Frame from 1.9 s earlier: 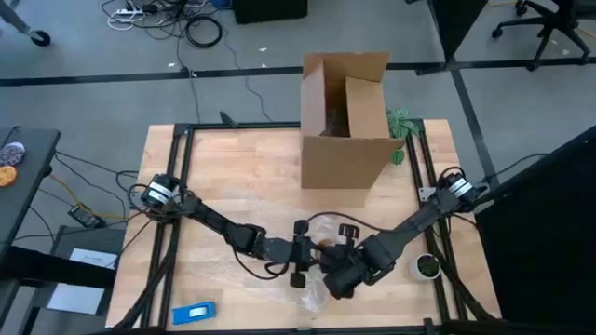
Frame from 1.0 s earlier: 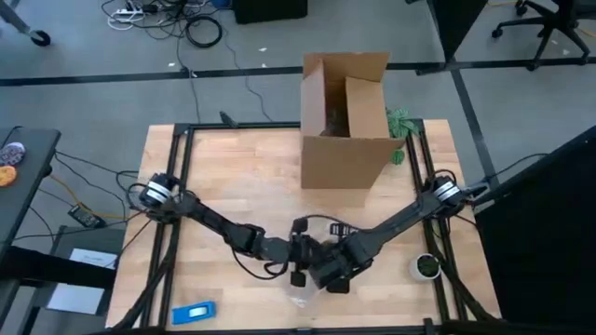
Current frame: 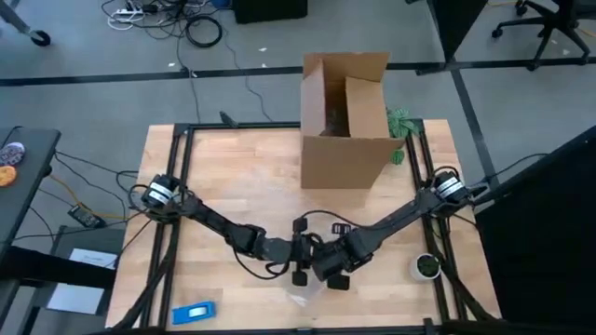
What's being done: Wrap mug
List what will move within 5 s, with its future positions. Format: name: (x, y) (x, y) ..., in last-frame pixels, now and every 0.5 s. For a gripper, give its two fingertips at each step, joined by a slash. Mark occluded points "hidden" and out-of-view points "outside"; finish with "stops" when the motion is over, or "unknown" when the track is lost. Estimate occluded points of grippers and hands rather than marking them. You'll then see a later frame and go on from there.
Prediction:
orange mug: hidden hidden hidden (326, 250) (326, 250) (332, 251) (331, 252) (318, 248) (303, 240) stops
clear bubble wrap sheet: (282, 238) (284, 237) (286, 236) (287, 235) (287, 235) (288, 235) (290, 234) (287, 227) (281, 221) (291, 225) (296, 233)
left gripper: (323, 247)/(321, 261) (316, 242)/(315, 255) (309, 237)/(309, 249) (289, 230)/(289, 240) (254, 221)/(255, 229) (241, 207)/(238, 214) (247, 203)/(247, 206) (245, 199)/(246, 201) (246, 199)/(247, 201) (274, 224)/(274, 226) (288, 242)/(288, 244)
right gripper: (313, 262)/(315, 265) (315, 262)/(317, 265) (317, 262)/(319, 264) (318, 262)/(320, 264) (318, 262)/(320, 264) (324, 262)/(326, 265) (337, 261)/(339, 265) (348, 256)/(350, 262) (343, 254)/(345, 262) (331, 245)/(333, 256) (319, 233)/(320, 244)

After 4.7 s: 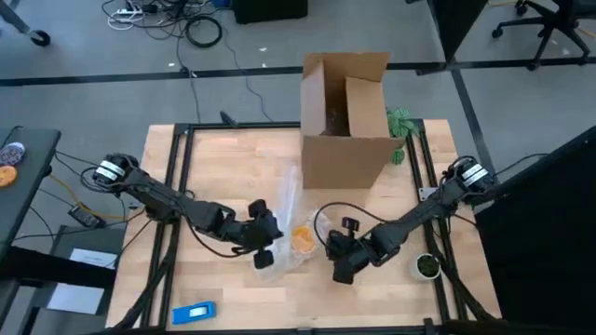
orange mug: (303, 240) (306, 238) (310, 236) (314, 234) (315, 234) (314, 236) (312, 239) (308, 241) stops
clear bubble wrap sheet: (293, 227) (297, 236) (300, 242) (302, 244) (304, 246) (303, 247) (301, 248) (301, 249) (302, 251) (304, 254) (307, 254)
left gripper: (282, 234)/(282, 235) (290, 246)/(290, 248) (299, 255)/(299, 256) (307, 258)/(307, 260) (311, 259)/(311, 261) (314, 258)/(314, 260) (319, 257)/(319, 260) (320, 252)/(320, 261) (309, 253)/(310, 266) (287, 255)/(287, 268) (281, 251)/(283, 264)
right gripper: (327, 242)/(329, 253) (315, 228)/(316, 239) (309, 221)/(309, 233) (311, 224)/(311, 235) (312, 225)/(312, 235) (314, 226)/(315, 233) (314, 224)/(315, 227) (308, 225)/(309, 228) (301, 236)/(302, 239) stops

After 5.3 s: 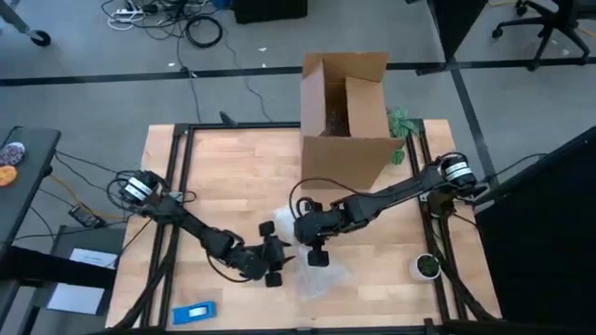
left gripper: (292, 245)/(295, 257) (295, 244)/(296, 255) (296, 242)/(297, 254) (297, 240)/(297, 252) (301, 221)/(303, 236) (307, 213)/(309, 224) (306, 219)/(307, 232) (307, 224)/(308, 237) (310, 228)/(311, 241) stops
right gripper: (298, 232)/(299, 235) (296, 230)/(297, 234) (297, 227)/(298, 231) (298, 223)/(299, 228) (308, 256)/(310, 262) (318, 281)/(321, 287) (306, 246)/(308, 253) (305, 241)/(307, 248) (308, 246)/(310, 252) (325, 263)/(329, 276) (312, 261)/(314, 271)

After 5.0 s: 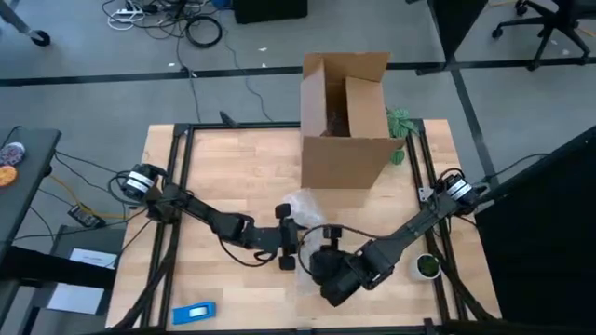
right gripper: (312, 261)/(314, 271) (304, 242)/(307, 251) (305, 242)/(307, 251) (305, 243)/(307, 252) (305, 243)/(307, 252) (305, 242)/(307, 251) (305, 240)/(307, 248) (302, 234)/(304, 242) (299, 229)/(300, 236) stops

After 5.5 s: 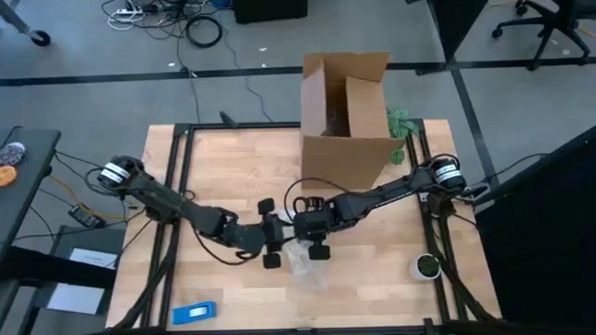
clear bubble wrap sheet: (305, 246) (306, 245) (306, 244) (308, 244) (312, 244) (315, 245) stops
left gripper: (294, 224)/(296, 237) (284, 220)/(286, 233) (273, 216)/(276, 229) (274, 217)/(276, 230) (289, 226)/(291, 239) (303, 233)/(304, 246) (307, 234)/(306, 246) (307, 233)/(306, 246) (304, 233)/(304, 246) (296, 233)/(296, 248) (298, 239)/(299, 250)
right gripper: (297, 226)/(298, 234) (305, 217)/(306, 229) (312, 208)/(314, 224) (315, 211)/(318, 228) (312, 231)/(315, 245) (311, 245)/(313, 256) (319, 238)/(321, 249) (324, 240)/(327, 252) (307, 244)/(308, 254) (297, 244)/(298, 253) (305, 237)/(306, 247)

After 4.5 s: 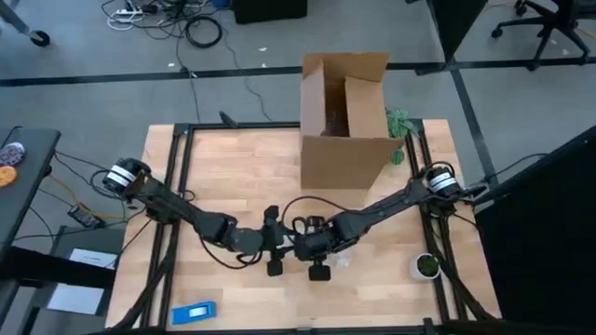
clear bubble wrap sheet: (317, 244) (318, 243) (322, 239) (322, 239) (323, 238) (323, 237) (325, 237) (328, 234) stops
left gripper: (296, 233)/(296, 248) (298, 239)/(299, 250) (310, 235)/(312, 248) (308, 234)/(308, 246) (302, 232)/(302, 244) (294, 232)/(295, 244) (291, 234)/(292, 245) stops
right gripper: (297, 244)/(298, 253) (305, 237)/(306, 247) (313, 236)/(314, 247) (312, 236)/(313, 246) (316, 231)/(317, 242) (318, 228)/(320, 238) (313, 230)/(315, 241) (320, 224)/(321, 234) (317, 226)/(320, 236) (320, 226)/(323, 236) (328, 221)/(330, 232)

